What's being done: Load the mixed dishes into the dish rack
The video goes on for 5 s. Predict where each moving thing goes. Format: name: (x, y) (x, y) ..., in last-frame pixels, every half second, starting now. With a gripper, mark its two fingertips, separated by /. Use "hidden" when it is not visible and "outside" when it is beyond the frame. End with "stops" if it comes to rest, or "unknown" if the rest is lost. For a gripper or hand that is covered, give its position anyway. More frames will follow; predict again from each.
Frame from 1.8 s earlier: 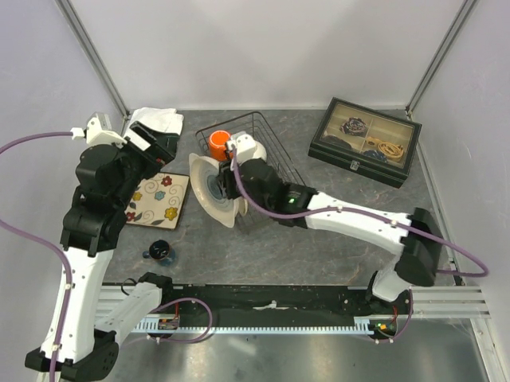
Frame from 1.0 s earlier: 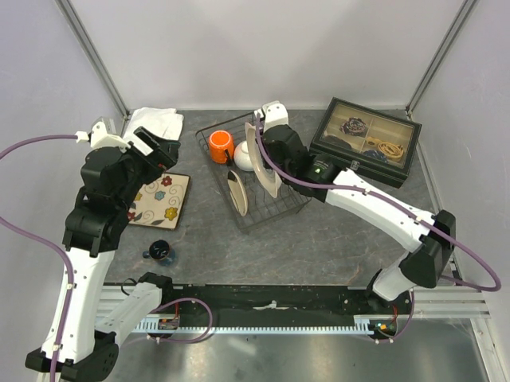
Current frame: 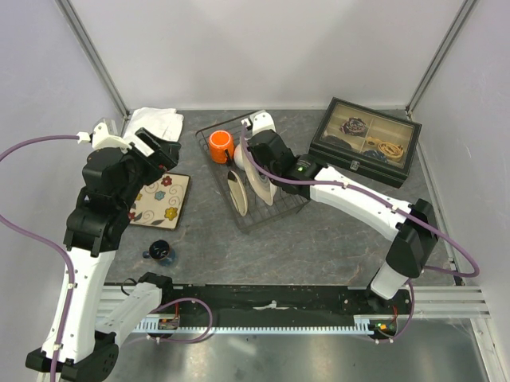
large round cream plate with blue centre: (258, 170) (256, 174) (254, 178) (252, 183) stops
robot's left gripper: (155, 159)/(178, 144) (155, 161)/(178, 145) (155, 164)/(178, 148) (154, 167)/(177, 151) (154, 168)/(177, 152) (153, 170)/(177, 155) (150, 177)/(174, 161) (149, 180)/(173, 165) (158, 176)/(184, 169) (164, 195)/(189, 192) (168, 191)/(192, 192)
robot's right gripper: (262, 156)/(269, 153) (261, 158)/(268, 155) (257, 164)/(263, 160) (254, 169)/(260, 165) (253, 172)/(259, 168) (250, 174)/(258, 169) (241, 173)/(260, 160) (248, 146)/(275, 136) (264, 172)/(289, 163) (272, 182)/(297, 173) (272, 186)/(298, 178)

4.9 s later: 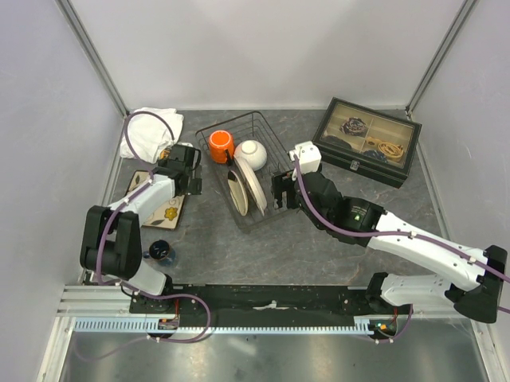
square floral plate: (155, 200) (155, 200) (154, 200) (150, 201) (146, 202) (143, 201) (147, 202) stops
robot's left gripper: (167, 190)/(192, 190) (166, 191)/(190, 195) (167, 190)/(185, 193) (171, 191)/(180, 193) (171, 195)/(175, 196) (169, 194)/(173, 194) (177, 169)/(177, 169) (168, 174)/(179, 174) (136, 175)/(149, 168) (115, 178)/(127, 168) (111, 181)/(123, 170)
robot's right gripper: (272, 186)/(298, 178) (273, 187)/(298, 179) (272, 186)/(298, 178) (271, 186)/(296, 178) (271, 186)/(296, 178) (276, 182)/(302, 175) (276, 188)/(301, 181) (271, 190)/(296, 183) (233, 206)/(255, 194) (162, 208)/(181, 196) (165, 214)/(184, 206)

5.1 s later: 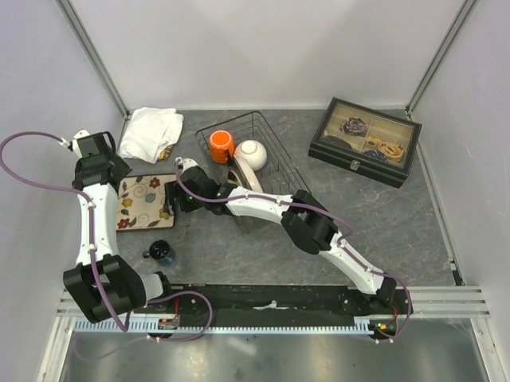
square floral plate: (147, 202) (147, 202) (147, 202) (146, 202) (145, 202) (144, 202) (143, 204) (143, 207) (157, 207) (177, 204) (185, 202)
robot's left gripper: (110, 181)/(122, 170) (107, 184)/(119, 172) (107, 183)/(118, 171) (108, 182)/(119, 170) (107, 181)/(118, 170) (108, 181)/(119, 169) (109, 179)/(119, 167) (109, 177)/(119, 165) (111, 176)/(122, 164) (121, 180)/(131, 169) (145, 195)/(152, 184)
robot's right gripper: (165, 209)/(185, 203) (165, 206)/(184, 203) (159, 199)/(177, 199) (164, 197)/(175, 199) (170, 198)/(174, 199) (172, 197)/(172, 197) (170, 199)/(170, 199) (170, 198)/(170, 198) (176, 192)/(176, 192) (198, 184)/(198, 184) (205, 179)/(205, 179)

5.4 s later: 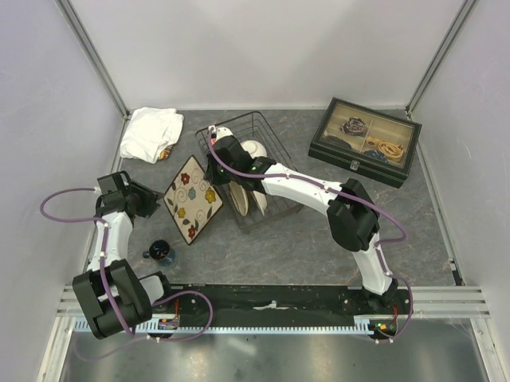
square floral plate: (193, 200) (199, 196) (205, 193) (207, 192) (208, 191) (208, 191) (208, 191) (208, 191) (208, 191) (211, 192) (212, 193)
robot's left gripper: (158, 204)/(162, 195) (175, 208)/(181, 197) (181, 212)/(188, 201) (189, 212)/(196, 202) stops
robot's right gripper: (208, 175)/(208, 175) (213, 171)/(213, 171) (217, 168)/(217, 168) (219, 166)/(219, 166) (215, 163)/(221, 161) (211, 161)/(222, 158) (212, 163)/(225, 159) (212, 170)/(224, 165) (211, 174)/(223, 170) (217, 172)/(219, 171) (220, 172)/(220, 172)

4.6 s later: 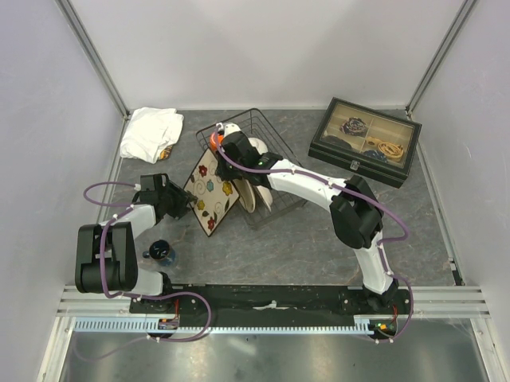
square floral plate: (211, 192) (212, 194) (213, 192) (238, 167) (269, 141) (302, 143) (292, 151) (288, 156) (288, 159) (287, 162) (287, 165)
robot's left gripper: (190, 209)/(196, 198) (189, 211)/(196, 199) (178, 192)/(188, 175) (166, 185)/(179, 164) (158, 171)/(172, 151) (159, 173)/(173, 153) (159, 173)/(173, 153) (160, 174)/(174, 154) (160, 174)/(174, 154) stops
robot's right gripper: (219, 172)/(220, 172) (221, 173)/(221, 173) (221, 172)/(221, 172) (224, 158)/(224, 158) (284, 120)/(284, 120) (308, 123)/(308, 123) (297, 127)/(297, 127) (291, 131)/(291, 131) (290, 130)/(290, 130) (289, 135)/(289, 135) (287, 142)/(287, 142)

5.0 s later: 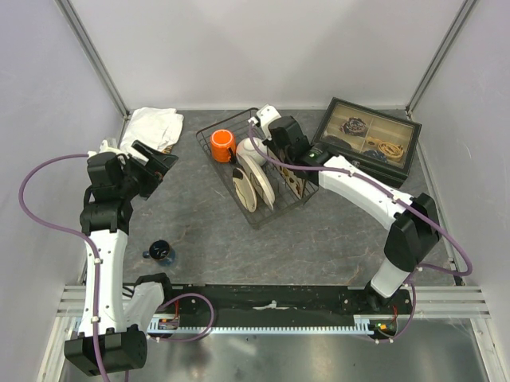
robot's right gripper: (286, 143)/(286, 143) (285, 146)/(285, 146) (282, 147)/(287, 142) (277, 148)/(292, 136) (277, 147)/(294, 134) (280, 145)/(298, 132) (286, 139)/(306, 127) (287, 132)/(308, 121) (285, 123)/(315, 110) (303, 137)/(334, 128) (311, 174)/(339, 167)

